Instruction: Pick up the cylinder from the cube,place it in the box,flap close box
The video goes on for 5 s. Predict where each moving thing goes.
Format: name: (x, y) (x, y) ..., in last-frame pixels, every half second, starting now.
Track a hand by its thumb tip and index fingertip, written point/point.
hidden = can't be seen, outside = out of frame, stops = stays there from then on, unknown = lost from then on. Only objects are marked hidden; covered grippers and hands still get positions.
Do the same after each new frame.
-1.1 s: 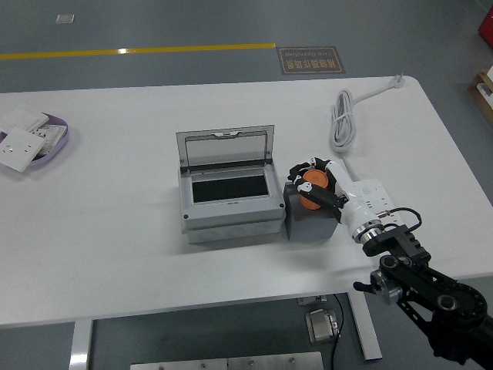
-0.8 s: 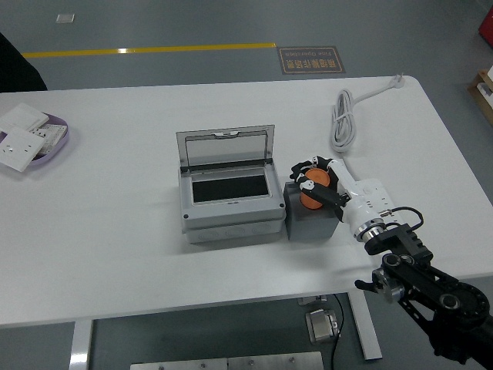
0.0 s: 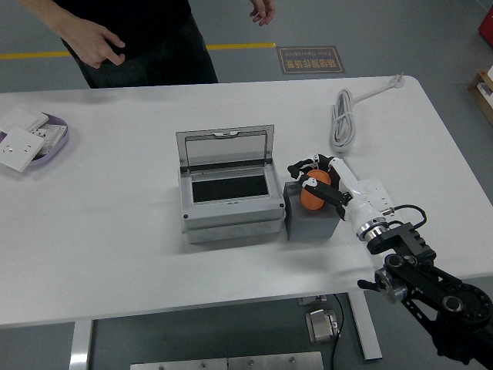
orange cylinder: (315, 190) (314, 190) (313, 190) (313, 190) (316, 187) (306, 171) (200, 174) (193, 182) (210, 183) (213, 184) hidden
white and black robot hand: (289, 169)/(292, 175) (286, 173)/(291, 165) (281, 181)/(288, 163) (294, 184)/(289, 163) (300, 179)/(294, 163) (285, 167)/(282, 146) (171, 180)/(164, 170) (172, 190)/(167, 183) (191, 192)/(186, 183) (194, 198)/(186, 180) (185, 196)/(184, 163)
human hand on the left: (124, 45)/(121, 62) outside outside outside outside outside outside outside (198, 133)/(176, 170) (197, 133)/(178, 169) (198, 133)/(179, 168)
human hand on the right: (250, 15)/(255, 22) (257, 86)/(272, 110) (264, 86)/(275, 116) (259, 82)/(275, 116) (257, 82)/(274, 116) (257, 82)/(275, 116) (257, 81)/(275, 116) (257, 98)/(273, 114) (252, 129)/(276, 163) stops

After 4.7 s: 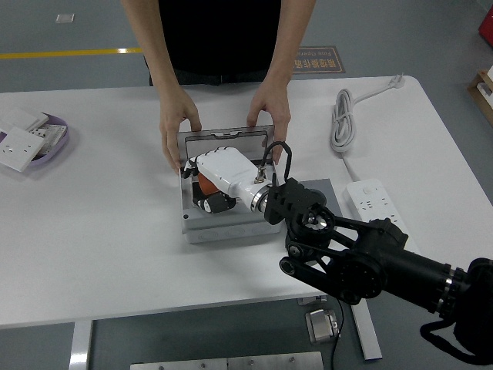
transparent hinged box lid: (226, 147) (226, 147) (226, 148) (226, 151) (228, 172) (230, 183) stops
white and black robot hand: (194, 200)/(184, 177) (180, 193)/(184, 154) (200, 171)/(206, 137) (216, 161)/(222, 128) (207, 205)/(208, 168) (230, 176)/(234, 142) (280, 129)/(288, 105) (319, 118)/(322, 99) (321, 117)/(325, 101) (319, 113)/(327, 99) (320, 109)/(325, 96)
human hand on the left: (198, 133)/(179, 168) (197, 133)/(180, 167) (197, 133)/(180, 168) (197, 134)/(179, 168) (196, 140)/(173, 170) (117, 78)/(92, 93) outside outside outside outside outside
human hand on the right: (250, 128)/(275, 161) (250, 128)/(276, 160) (251, 128)/(276, 161) (252, 127)/(276, 161) (255, 132)/(276, 161) (177, 91)/(186, 110) outside outside outside outside outside

